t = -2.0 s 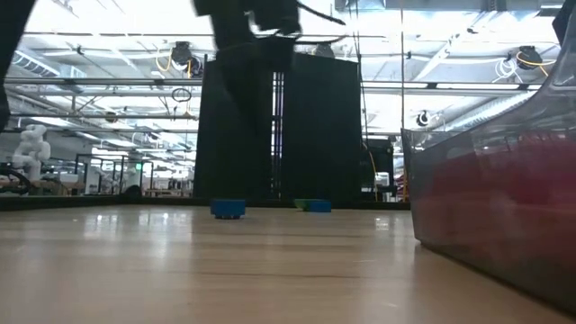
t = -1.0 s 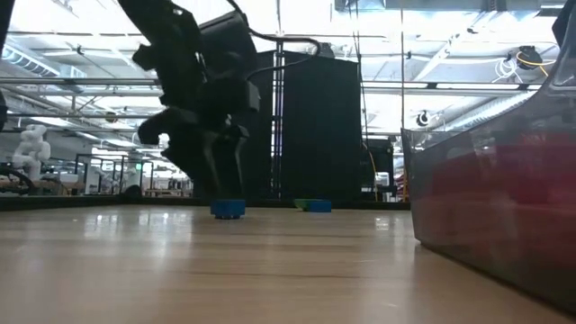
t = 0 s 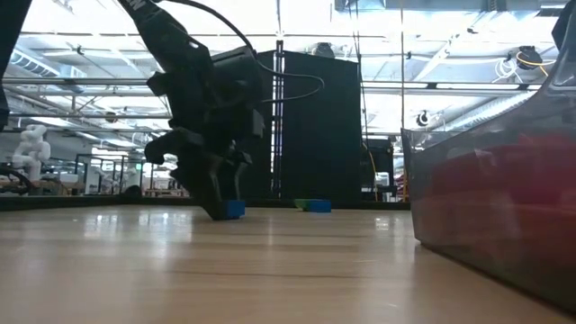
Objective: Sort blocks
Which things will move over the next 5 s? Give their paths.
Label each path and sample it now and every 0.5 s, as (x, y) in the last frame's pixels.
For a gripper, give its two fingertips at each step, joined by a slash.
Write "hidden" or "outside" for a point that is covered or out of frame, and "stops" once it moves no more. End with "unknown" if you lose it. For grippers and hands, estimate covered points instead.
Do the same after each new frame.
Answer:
blue block: (229, 209) (267, 159) hidden hidden hidden hidden hidden hidden hidden hidden hidden
robot's left gripper: (246, 206)/(231, 206) (265, 183)/(260, 182) (343, 43)/(346, 32) outside outside outside outside outside outside (342, 48)/(350, 26) (356, 139)/(365, 126)
robot's right gripper: outside outside (410, 1)/outside outside outside outside outside outside outside outside outside

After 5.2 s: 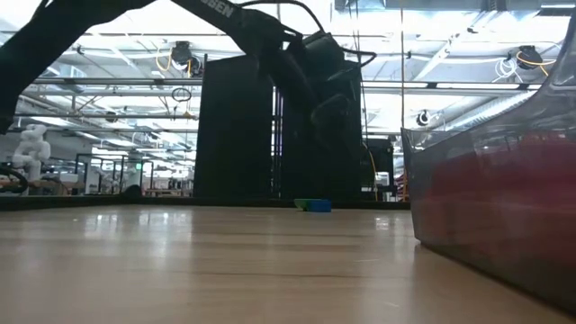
blue block: (319, 206) (319, 206) (319, 206) (319, 206) (319, 206) (314, 206) (294, 207) stops
robot's left gripper: (346, 152)/(357, 147) (325, 162)/(331, 159) (323, 145)/(322, 147) (318, 156)/(317, 159) (329, 170)/(330, 174) (315, 188)/(320, 192) (289, 189)/(291, 185) (286, 193)/(286, 190) (294, 179)/(295, 177) (312, 174)/(313, 170) (307, 192)/(308, 190)

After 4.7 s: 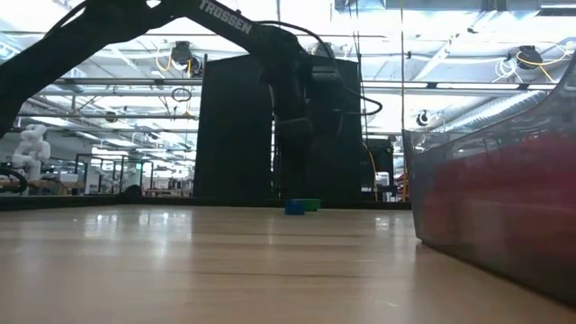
blue block: (294, 207) (294, 207) (292, 198) (309, 136) hidden hidden hidden hidden hidden hidden hidden
robot's left gripper: (311, 177)/(312, 174) (302, 199)/(302, 197) (300, 199)/(300, 199) (327, 128)/(330, 125) (350, 4)/outside outside outside outside outside stops
robot's right gripper: outside outside outside (495, 68)/(486, 68) outside outside outside outside outside stops

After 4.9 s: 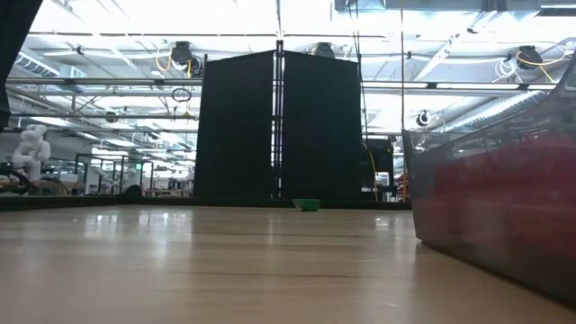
robot's left gripper: outside outside outside outside outside (326, 10)/outside (324, 24)/(332, 3) (335, 102)/(349, 92) (304, 170)/(320, 170) (304, 172)/(319, 169) (300, 190)/(315, 190)

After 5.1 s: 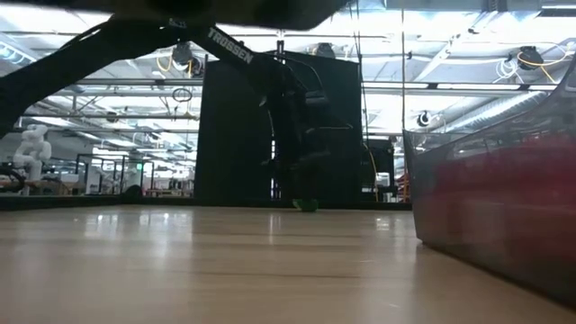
green block: (306, 205) (305, 205) (308, 192) (318, 146) (328, 66) (329, 5) hidden hidden hidden hidden hidden
robot's left gripper: (299, 190)/(313, 191) (298, 199)/(307, 200) (294, 188)/(300, 188) (312, 145)/(318, 141) (330, 78)/(336, 68) outside outside outside outside outside outside
robot's right gripper: outside outside outside (574, 93)/(574, 109) outside/(468, 13) outside outside outside outside stops

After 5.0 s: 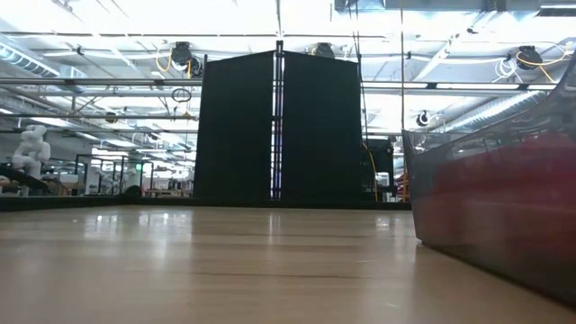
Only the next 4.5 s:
robot's left gripper: outside outside outside outside outside outside outside outside (149, 28)/outside (150, 66)/(103, 32)
robot's right gripper: outside outside outside outside outside outside outside outside/(538, 5) outside/(509, 55) outside/(516, 85)

